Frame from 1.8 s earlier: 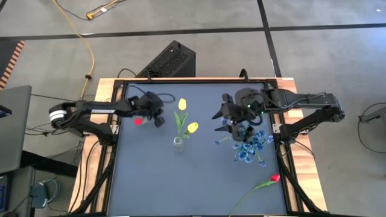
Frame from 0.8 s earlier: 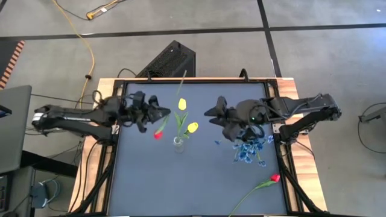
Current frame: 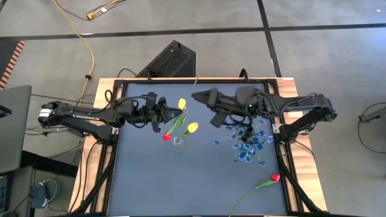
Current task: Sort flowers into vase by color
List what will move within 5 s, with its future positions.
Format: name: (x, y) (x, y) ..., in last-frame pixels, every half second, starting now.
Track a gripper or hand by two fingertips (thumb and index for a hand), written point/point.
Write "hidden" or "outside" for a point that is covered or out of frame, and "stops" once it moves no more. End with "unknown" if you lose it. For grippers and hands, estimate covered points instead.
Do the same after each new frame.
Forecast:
red tulip: (175, 125) (176, 127) (174, 105) (173, 83) (165, 91) (159, 99) (158, 100) (155, 103) (149, 104) (154, 112) (165, 121)
robot's left gripper: (182, 111)/(182, 111) (182, 112)/(182, 112) (181, 113)/(181, 115) (170, 99)/(170, 105) (183, 98)/(185, 104) (184, 98)/(185, 104) (183, 97)/(184, 103) (185, 101)/(185, 101) (173, 103)/(173, 103) (172, 125)/(172, 125) (176, 127)/(176, 127)
robot's right gripper: (195, 97)/(192, 94) (190, 90)/(188, 88) (192, 94)/(192, 94) (203, 91)/(203, 91) (195, 102)/(195, 101) (193, 104)/(193, 103) (190, 106)/(190, 105) (191, 107)/(190, 104) (208, 110)/(207, 101) (217, 120)/(215, 113) (218, 121)/(216, 114)

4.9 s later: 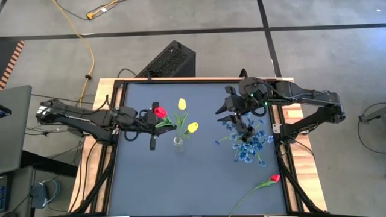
red tulip: (165, 120) (166, 124) (171, 125) (180, 121) stops
red tulip: (260, 187) (260, 187) (260, 187) (260, 187) (260, 187) (260, 187) (260, 187) (260, 187) (260, 188) (257, 188) (236, 188)
robot's left gripper: (176, 127)/(176, 127) (176, 130)/(176, 130) (176, 135)/(176, 136) (169, 135)/(169, 140) (160, 134)/(160, 139) (159, 134)/(159, 140) (160, 134)/(160, 140) (160, 134)/(160, 140) (159, 141)/(158, 146) (156, 148)/(155, 152) (158, 160)/(155, 164)
robot's right gripper: (217, 121)/(216, 114) (218, 121)/(216, 114) (223, 127)/(220, 120) (237, 156)/(234, 148) (245, 205)/(244, 198) outside (256, 199)/(254, 192) (255, 193)/(253, 187) (256, 190)/(254, 184) (255, 189)/(255, 189) (236, 183)/(236, 182)

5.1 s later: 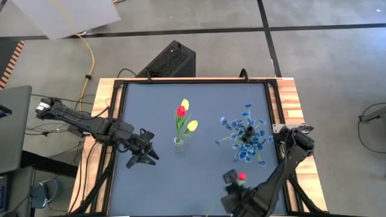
red tulip: (231, 189) (205, 167) (189, 149) (188, 138) (187, 128) (187, 126) (188, 124) (193, 129) (200, 151) (207, 162) (210, 165)
robot's left gripper: (159, 160)/(156, 164) (161, 156)/(159, 160) (164, 153)/(163, 156) (173, 156)/(170, 160) (177, 147)/(176, 151) (178, 145)/(176, 150) (177, 147)/(177, 147) (177, 146)/(177, 146) (165, 156)/(165, 156) (169, 145)/(169, 145) (175, 168)/(175, 168)
robot's right gripper: (228, 187)/(228, 186) (192, 188)/(192, 188) (186, 148)/(185, 148) (183, 137)/(183, 137) (183, 134)/(182, 134) (182, 130)/(181, 130) (182, 130)/(181, 130) (186, 134)/(182, 133) (195, 152)/(191, 149) (210, 164)/(211, 156) (210, 187)/(210, 177)

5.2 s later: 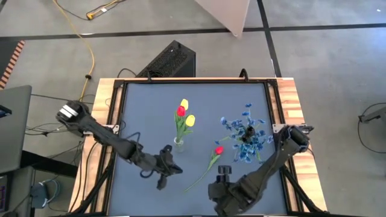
red tulip: (210, 165) (210, 165) (210, 165) (210, 165) (203, 151) (193, 134) (183, 117) (182, 146) (182, 171) stops
hand on the left: outside outside outside (260, 28)/(256, 34) (275, 56)/(271, 61) (294, 90)/(290, 94) (314, 124)/(309, 128) (309, 123)/(305, 127) (309, 121)/(304, 125) (315, 110)/(307, 116) (315, 73)/(309, 79)
hand on the right: outside outside outside outside outside outside (371, 55)/(369, 58) outside outside outside (355, 62)/(356, 68)
robot's left gripper: (182, 171)/(182, 172) (197, 174)/(198, 182) (202, 174)/(204, 182) (198, 174)/(198, 174) (184, 168)/(184, 168) (169, 161)/(169, 161) (172, 134)/(172, 134) (171, 157)/(171, 157) (170, 173)/(170, 173) stops
robot's right gripper: (214, 193)/(214, 183) (225, 201)/(226, 192) (226, 201)/(227, 191) (225, 200)/(226, 191) (225, 201)/(226, 192) (223, 200)/(223, 191) (219, 199)/(219, 190) (208, 198)/(208, 189) (179, 181)/(180, 174) (169, 172)/(170, 166) (171, 168)/(171, 168)

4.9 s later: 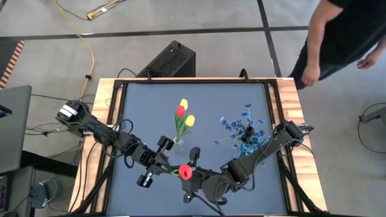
red tulip: (180, 122) (180, 122) (180, 122) (180, 122) (180, 122) (180, 122) (182, 126) (183, 125) (188, 121) (188, 122) (187, 124)
red tulip: (183, 172) (182, 161) (177, 150) (176, 144) (172, 135) (167, 121) (169, 115) (169, 115) (179, 119) (183, 123) (183, 124)
hand on the left: (317, 81)/(311, 86) (304, 44)/(298, 50) (300, 43)/(294, 49) (270, 15)/(266, 20) outside outside outside outside outside outside outside
hand on the right: (358, 63)/(358, 68) (346, 60)/(347, 65) (341, 55)/(340, 60) (330, 37)/(332, 44) outside outside outside outside outside outside outside
robot's left gripper: (171, 172)/(171, 172) (180, 167)/(178, 173) (187, 157)/(183, 169) (186, 160)/(186, 161) (180, 153)/(180, 153) (173, 136)/(173, 136) (175, 131)/(175, 131) (174, 130)/(174, 130) (181, 135)/(181, 135) (182, 136)/(182, 137) (176, 135)/(177, 139)
robot's right gripper: (169, 168)/(169, 168) (189, 167)/(189, 167) (186, 163)/(186, 163) (186, 162)/(187, 160) (192, 168)/(193, 159) (203, 172)/(204, 163) stops

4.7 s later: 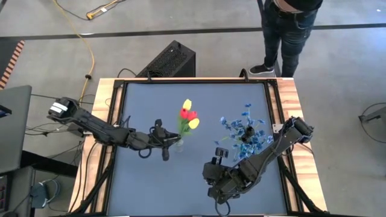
hand on the left: outside outside outside (279, 6)/(277, 9) (269, 8)/(266, 12) (253, 18)/(250, 23) (243, 26)/(239, 30) (238, 36)/(235, 40) (230, 39)/(227, 43) (227, 37)/(224, 40) (225, 36)/(222, 40)
hand on the right: outside outside outside (345, 22)/(344, 27) (320, 27)/(320, 33) (290, 43)/(291, 48) (276, 50)/(277, 55) (292, 54)/(294, 59) outside outside outside
robot's left gripper: (181, 136)/(181, 138) (172, 134)/(173, 139) (160, 128)/(160, 133) (156, 125)/(157, 131) (152, 113)/(152, 113) (144, 106)/(144, 106) (144, 110)/(144, 110) (150, 116)/(150, 116) stops
robot's right gripper: (204, 173)/(205, 164) (203, 170)/(205, 161) (206, 144)/(208, 136) (229, 90)/(229, 90) (244, 82)/(244, 82) (246, 93)/(246, 93) (246, 99)/(246, 99) (244, 104)/(244, 104) stops

